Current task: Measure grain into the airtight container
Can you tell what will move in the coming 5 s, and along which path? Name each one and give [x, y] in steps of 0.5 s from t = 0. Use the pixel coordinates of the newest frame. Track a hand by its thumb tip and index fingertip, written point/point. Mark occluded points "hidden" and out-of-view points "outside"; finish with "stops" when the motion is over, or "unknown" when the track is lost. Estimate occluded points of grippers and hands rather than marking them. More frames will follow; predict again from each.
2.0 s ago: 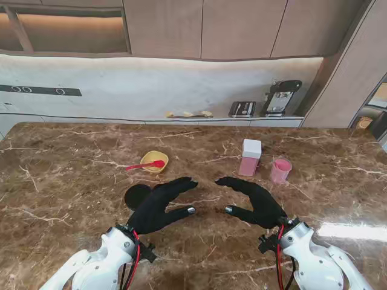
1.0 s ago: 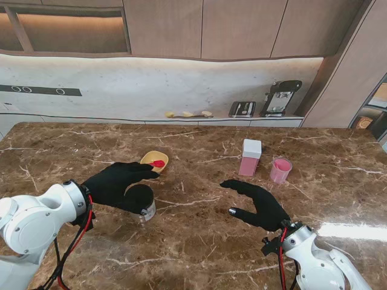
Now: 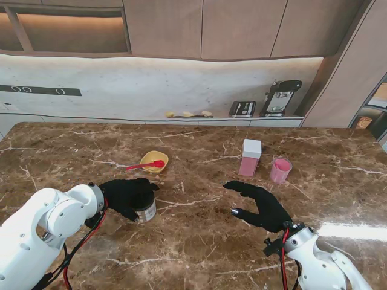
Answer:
clear jar of grain: [141, 205] [146, 205] [167, 205] [192, 207] [204, 214] stops
round black lid: [139, 198] [144, 198] [165, 198] [192, 199] [204, 206] stops
left robot hand: [138, 221]/[158, 188] [143, 219]/[162, 193] [166, 220]/[183, 193] [192, 220]/[209, 194] [204, 227]/[222, 199] [203, 225]/[218, 189] [195, 221]/[202, 180] [195, 230]/[201, 189] [199, 230]/[207, 189] [202, 230]/[206, 192] [204, 230]/[206, 193]
right robot hand: [232, 211]/[223, 185] [232, 211]/[223, 187] [233, 211]/[224, 186] [236, 210]/[227, 185] [238, 210]/[229, 185] [235, 211]/[229, 185] [225, 219]/[221, 187] [211, 231]/[208, 191] [202, 230]/[198, 193] [200, 227]/[195, 194] [204, 226]/[195, 191]

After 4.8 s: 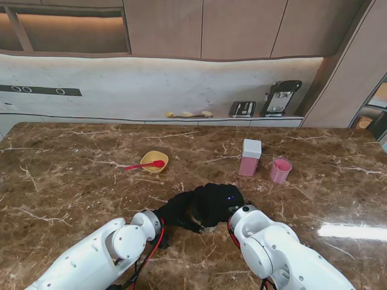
round black lid: [206, 207] [207, 207] [207, 207] [206, 207] [206, 207] [206, 207] [206, 207] [206, 207] [206, 206] [218, 201] [250, 205]
right robot hand: [203, 225]/[195, 192] [206, 227]/[196, 190] [206, 228]/[193, 190] [206, 233]/[191, 193] [213, 229]/[192, 195] [203, 229]/[193, 191] [202, 229]/[191, 188] [204, 227]/[191, 190] [206, 225]/[192, 192] [217, 219]/[203, 187] [247, 223]/[237, 188]

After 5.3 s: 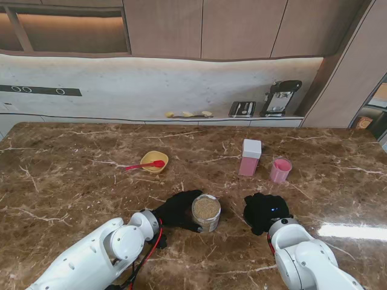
round black lid: [257, 214] [258, 217] [256, 221] stops
left robot hand: [201, 230]/[202, 192] [200, 230]/[201, 192] [199, 230]/[201, 193] [198, 231]/[207, 195] [187, 225]/[196, 185] [165, 202]/[171, 179] [148, 175]/[149, 161] [140, 166]/[141, 159] [143, 165]/[144, 159] [147, 166]/[148, 160] [149, 167]/[150, 161]
right robot hand: [253, 232]/[245, 199] [254, 234]/[246, 201] [252, 237]/[246, 202] [251, 233]/[247, 193] [244, 214]/[244, 178] [239, 203]/[242, 172] [236, 196]/[241, 166] stops

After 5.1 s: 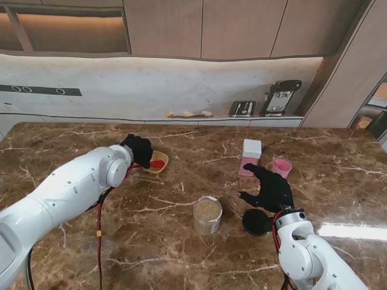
red plastic scoop: [146, 165] [146, 166] [146, 166] [146, 166] [147, 166] [147, 165] [147, 165] [149, 158] [156, 153] [167, 161] [174, 170]
left robot hand: [149, 167]/[150, 161] [149, 169]/[151, 161] [149, 169]/[150, 162] [149, 168]/[150, 162] [149, 167]/[151, 161] [148, 167]/[151, 161] [149, 167]/[151, 161] [150, 160]/[152, 155] [156, 156]/[157, 150] [167, 164]/[167, 158] [175, 173]/[174, 167]

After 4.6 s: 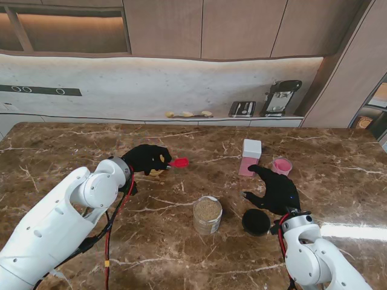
red plastic scoop: [169, 164] [176, 172] [176, 178] [175, 182] [173, 187] [172, 188] [173, 188] [176, 188] stops
left robot hand: [170, 167]/[169, 161] [177, 175]/[175, 169] [176, 181]/[175, 175] [175, 185]/[173, 179] [173, 190]/[170, 183] [172, 191]/[169, 184] [173, 190]/[171, 184] [176, 189]/[174, 183] stops
right robot hand: [243, 194]/[248, 168] [244, 195]/[248, 169] [243, 195]/[247, 169] [242, 196]/[246, 170] [253, 184]/[261, 156] [273, 182]/[289, 152] [283, 185]/[302, 156] [281, 183]/[297, 157] [277, 180]/[291, 155] [274, 178]/[283, 155] [271, 176]/[275, 156]

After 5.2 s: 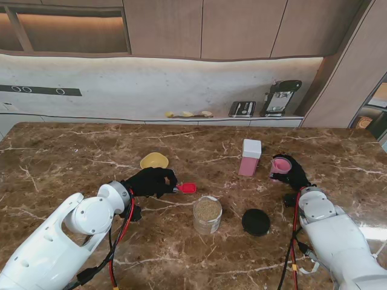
red plastic scoop: [177, 188] [176, 188] [176, 188] [176, 188] [175, 188] [174, 190] [173, 191] [174, 192] [180, 193] [188, 194] [192, 196]
pink measuring cup: [280, 169] [278, 169] [276, 176] [276, 179] [270, 181] [258, 181] [250, 176] [248, 176] [247, 179] [249, 184] [251, 186]
left robot hand: [177, 190]/[175, 184] [176, 190]/[174, 184] [176, 190]/[174, 184] [175, 190]/[174, 184] [174, 191]/[172, 185] [173, 193]/[171, 186] [173, 194]/[170, 188] [173, 195]/[172, 189] [179, 196]/[178, 190] [188, 197]/[187, 191] [192, 199]/[192, 192]
right robot hand: [270, 175]/[273, 156] [267, 171]/[273, 157] [262, 180]/[270, 164] [262, 186]/[271, 166] [255, 191]/[268, 165] [242, 193]/[253, 163] [234, 192]/[242, 161] [234, 191]/[243, 160] [233, 194]/[244, 164] [236, 198]/[245, 169] [238, 200]/[248, 171]

